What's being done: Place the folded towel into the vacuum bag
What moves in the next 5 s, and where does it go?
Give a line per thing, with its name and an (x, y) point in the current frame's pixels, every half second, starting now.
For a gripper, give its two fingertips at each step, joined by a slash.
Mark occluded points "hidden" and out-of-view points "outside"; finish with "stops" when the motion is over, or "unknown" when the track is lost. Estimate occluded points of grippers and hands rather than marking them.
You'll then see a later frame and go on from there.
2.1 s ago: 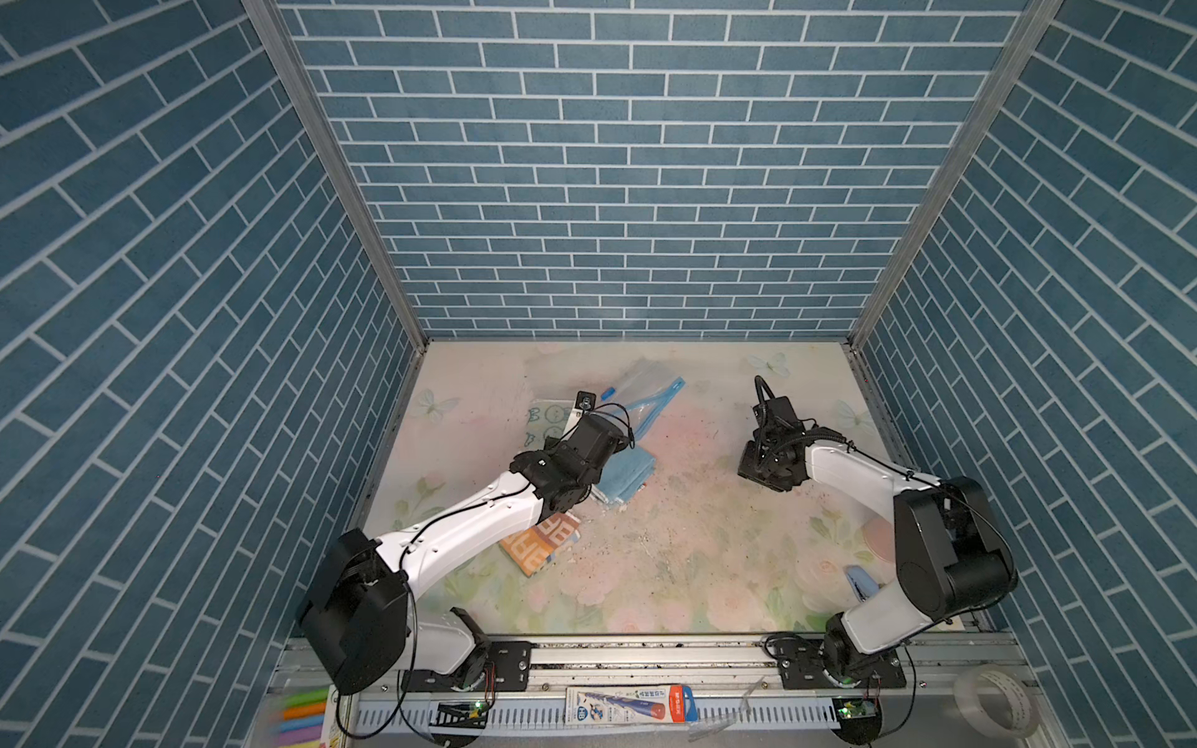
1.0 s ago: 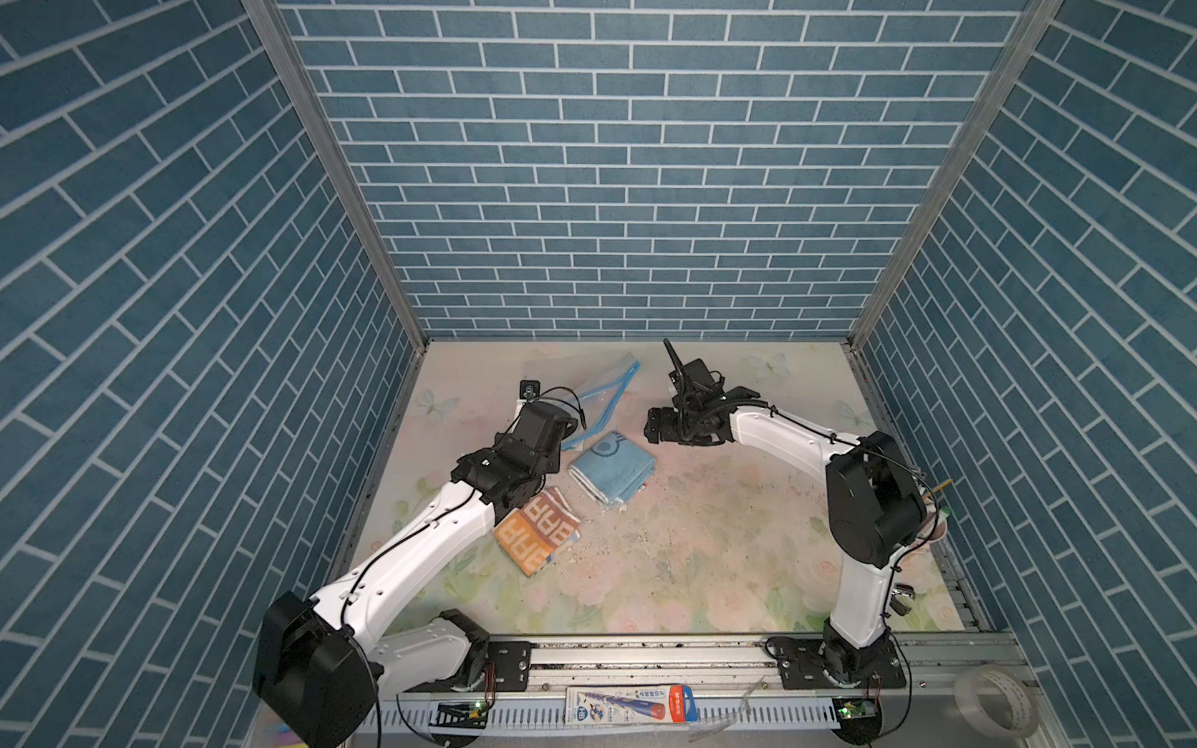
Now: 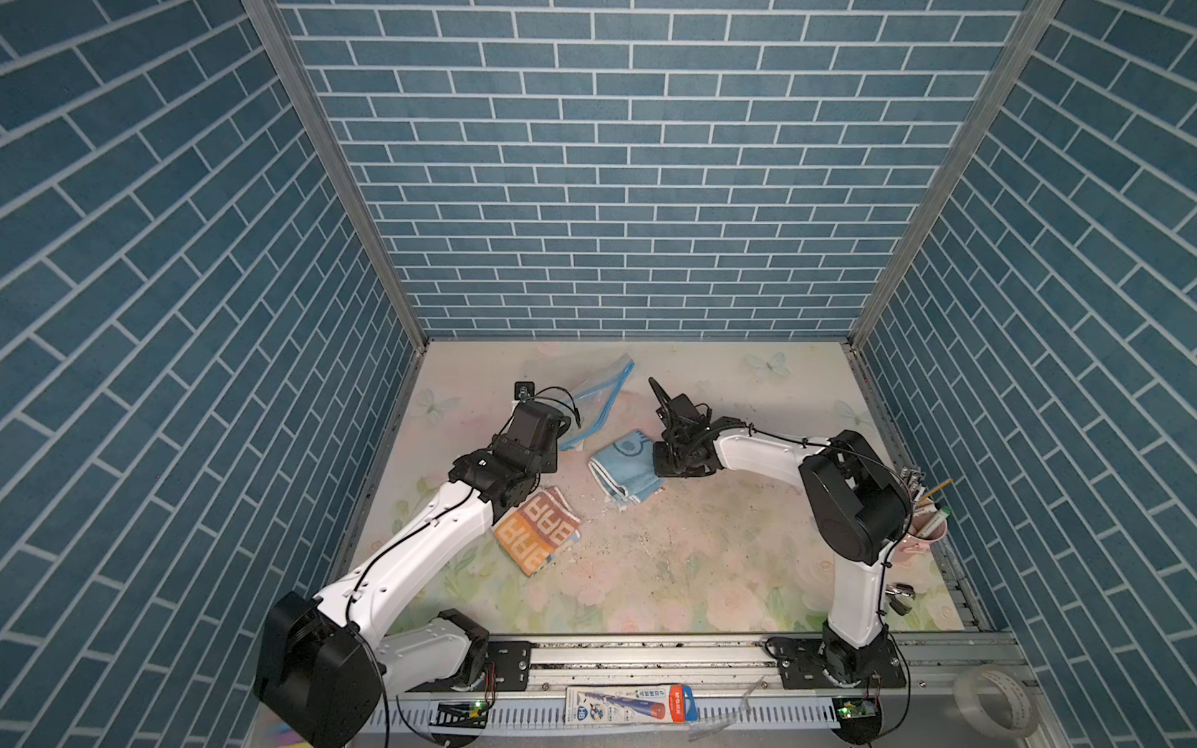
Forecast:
blue folded towel: (627, 466) (678, 458) (688, 456) (688, 456) (688, 456) (689, 457) (693, 458) (715, 445) (730, 433) (706, 435) (706, 420)
clear vacuum bag with blue zipper: (570, 398) (586, 401) (594, 402) (595, 402) (597, 402) (598, 402) (603, 402) (625, 403) (646, 404) (658, 404) (665, 401)
left gripper: (556, 423)/(559, 426) (571, 429)/(575, 433) (580, 429)/(584, 432) (582, 428)/(585, 432) (584, 428)/(587, 432) (585, 429)/(589, 432) (594, 430)/(597, 434) (619, 426)/(623, 430) (644, 422)/(648, 426) (656, 418)/(660, 422) (664, 414)/(668, 418)
right gripper: (655, 460)/(658, 473) (706, 454)/(711, 464) (713, 451)/(728, 474) (699, 448)/(717, 478) (690, 454)/(708, 484) (692, 459)/(704, 479) (702, 462)/(708, 472) (723, 445)/(726, 453) (736, 430)/(738, 436) (715, 430)/(717, 436) (713, 414)/(715, 420)

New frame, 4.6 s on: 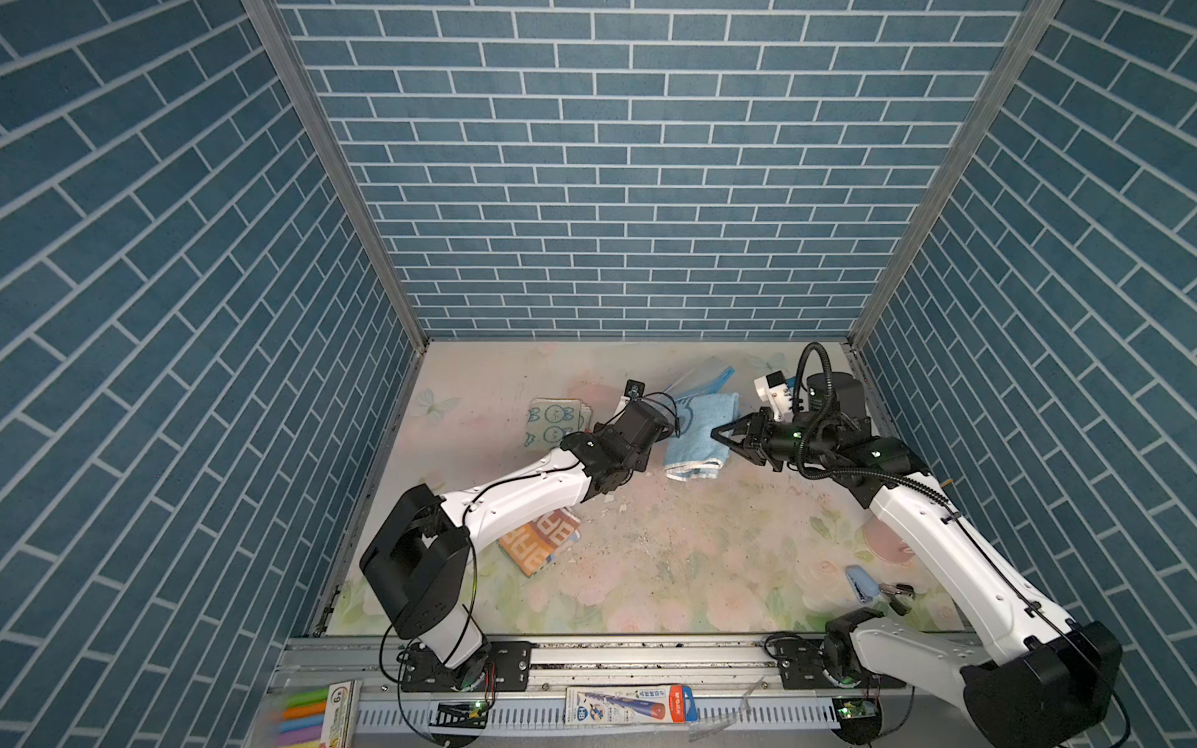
blue folded towel: (701, 436) (707, 416) (713, 401) (716, 391) (719, 388) (720, 389) (719, 393) (717, 397) (711, 398) hidden (671, 389)
clear vacuum bag with blue zipper: (660, 404) (666, 400) (672, 397) (677, 393) (681, 391) (684, 391) (685, 392) (687, 393) (689, 394) (694, 386) (705, 359)
left gripper: (658, 417)/(662, 421) (666, 413)/(669, 417) (674, 408)/(677, 412) (683, 402)/(686, 406) (688, 397)/(692, 400) (692, 390)/(696, 394) (694, 387)/(698, 391) (694, 387)/(698, 391) (695, 387)/(698, 391) (694, 366)/(698, 370) (691, 313)/(695, 317)
right gripper: (711, 430)/(713, 436) (713, 411)/(715, 416) (715, 395)/(717, 400) (716, 383)/(718, 389) (719, 379)/(721, 385) (719, 384)/(721, 390) (720, 387)/(722, 393) (722, 383)/(724, 391) (726, 383)/(730, 393) (744, 374)/(748, 383) (772, 357)/(776, 365)

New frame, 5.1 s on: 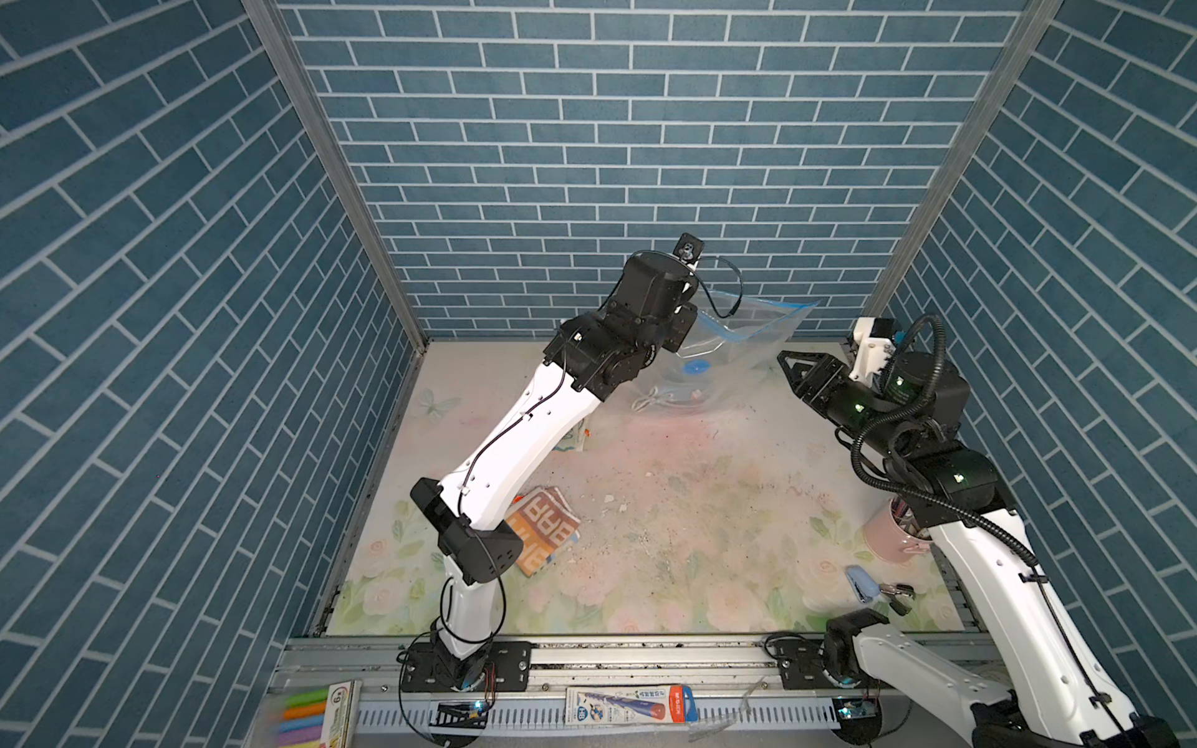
blue folded towel: (671, 389) (651, 387) (660, 411) (656, 438) (656, 432) (656, 432) (656, 432) (651, 420) (652, 402) (660, 383) (673, 358)
clear vacuum bag with blue zipper: (707, 353) (690, 350) (686, 385) (686, 455) (679, 482) (680, 489) (677, 492) (675, 480) (679, 462) (687, 433) (694, 395)
left gripper: (690, 303)/(694, 307) (673, 288)/(677, 292) (656, 359)/(660, 363) (667, 461)/(670, 465) (673, 512)/(674, 518) (679, 533)/(679, 539) (673, 542)/(673, 548) (673, 536)/(674, 541) (679, 528)/(681, 534) (687, 496)/(689, 501) (683, 425)/(687, 429)
right gripper: (778, 353)/(782, 361) (778, 359)/(782, 367) (802, 348)/(808, 363) (804, 371)/(810, 387) (771, 407)/(786, 426) (735, 442)/(758, 466) (713, 462)/(737, 481) (712, 450)/(721, 457) (717, 419)/(724, 427) (726, 401)/(734, 409) (741, 402)/(749, 413)

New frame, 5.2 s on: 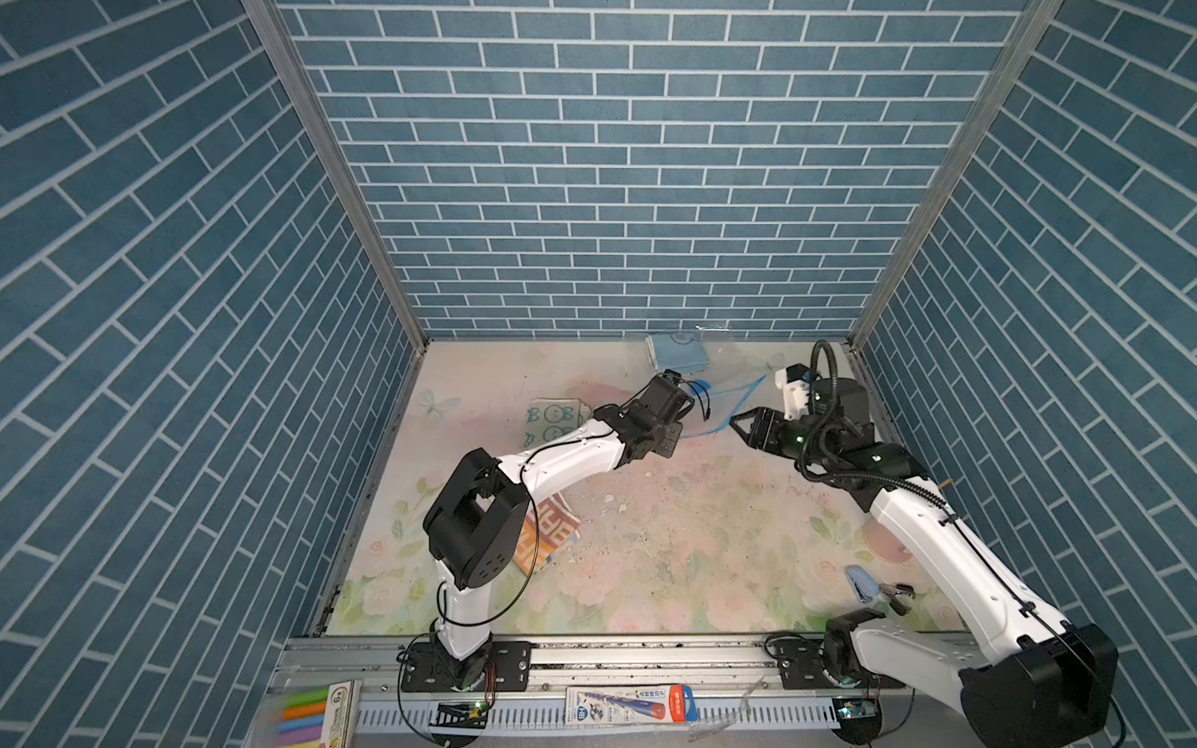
orange patterned folded towel: (537, 531) (537, 531) (537, 531) (539, 530) (542, 529) (541, 530) (540, 531) (539, 531) (552, 530) (597, 516) (648, 508)
left gripper: (683, 398)/(686, 402) (673, 388)/(677, 392) (664, 379)/(668, 382) stops
right gripper: (729, 417)/(739, 432) (656, 465)/(672, 482) (587, 511)/(611, 529) (576, 519)/(598, 537) (573, 520)/(594, 538) (567, 519)/(587, 538) (559, 517)/(580, 537) (554, 522)/(574, 540) (567, 525)/(583, 540) (615, 516)/(627, 533) (666, 509)/(673, 527)

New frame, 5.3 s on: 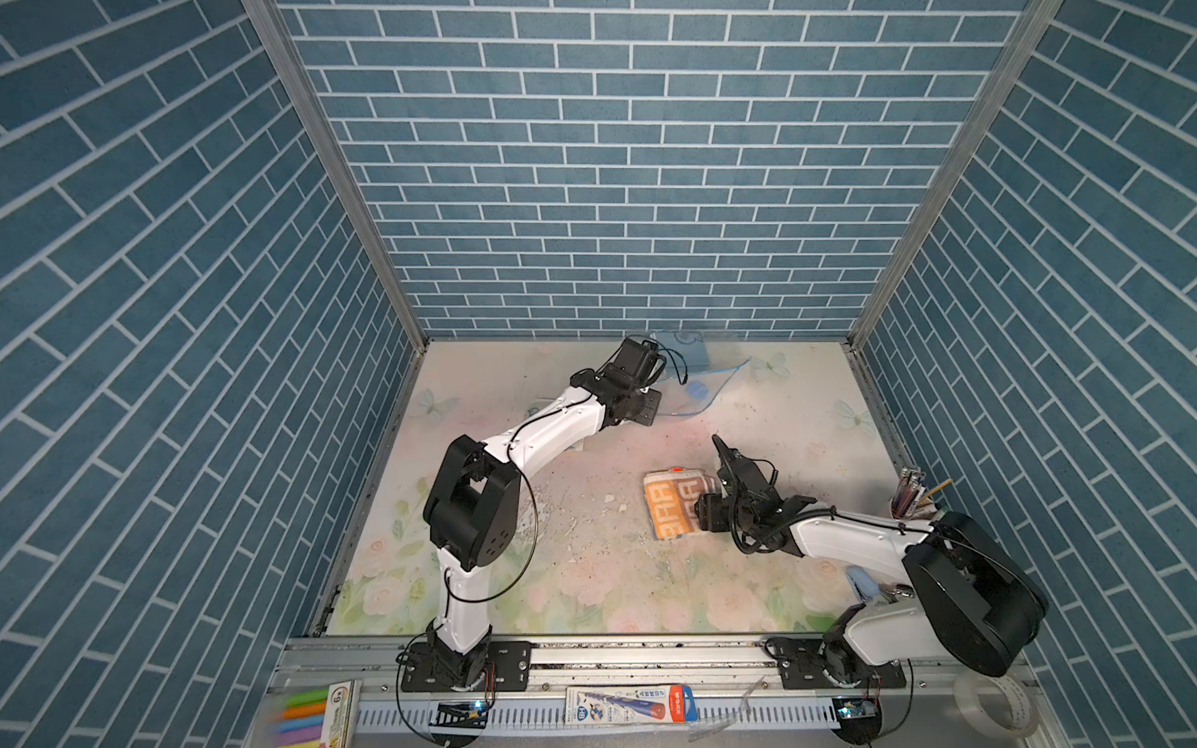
orange patterned folded towel: (679, 503) (681, 511) (681, 511) (679, 510) (672, 508) (670, 503) (683, 492) (720, 473) (737, 473) (739, 455) (737, 438)
clear vacuum bag with blue zipper: (692, 376) (688, 380) (690, 383) (692, 385) (692, 386) (692, 387) (692, 385) (694, 387) (698, 390) (704, 392) (708, 395)
left gripper: (655, 378)/(658, 381) (651, 383)/(655, 387) (657, 394)/(660, 398) (662, 400)/(666, 404) (662, 400)/(666, 404) (662, 400)/(666, 404) (660, 400)/(664, 404) (664, 398)/(668, 402) (673, 398)/(677, 402) (681, 401)/(685, 404) (688, 404)/(692, 408)
right gripper: (696, 505)/(701, 524) (692, 509)/(700, 525) (699, 507)/(714, 523) (694, 516)/(716, 530) (686, 514)/(703, 525) (685, 511)/(695, 518) (694, 494)/(698, 501) (733, 475)/(737, 481) (751, 474)/(754, 480) (754, 457)/(756, 463) (750, 437)/(752, 442)

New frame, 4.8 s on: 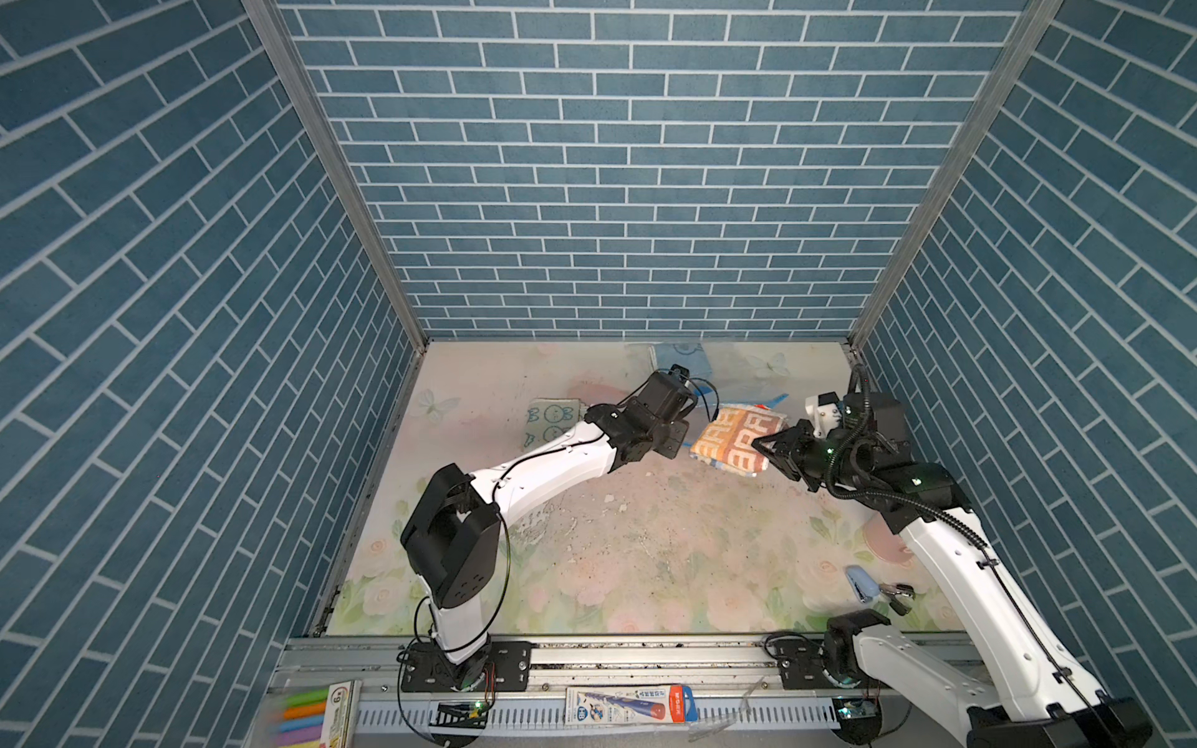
blue folded towel: (681, 363) (677, 365) (661, 370) (660, 370) (660, 370) (660, 370) (657, 378) (655, 383) (655, 383) hidden hidden
orange patterned folded towel: (737, 439) (737, 436) (740, 425) (739, 423) (729, 428) (720, 432) (707, 433) (699, 434) (697, 424) (698, 399) (694, 393)
clear vacuum bag with blue zipper: (707, 395) (711, 396) (707, 398) (707, 398) (703, 400) (701, 404) (701, 413) (701, 419) (700, 413) (695, 393) (688, 388)
left gripper: (685, 404)/(688, 408) (694, 404)/(698, 408) (701, 402)/(705, 406) (707, 398)/(711, 402) (707, 398)/(711, 402) (707, 398)/(711, 402) (700, 397)/(704, 401) (696, 396)/(700, 400) (694, 391)/(698, 395) (676, 371)/(680, 374) (666, 367)/(670, 370)
right gripper: (752, 441)/(754, 447) (748, 430)/(750, 436) (748, 418)/(750, 423) (739, 413)/(741, 419) (729, 421)/(731, 426) (728, 419)/(735, 439) (759, 417)/(771, 441) (774, 420)/(787, 441) (771, 410)/(777, 421) (769, 368)/(774, 375) (763, 359)/(768, 365)

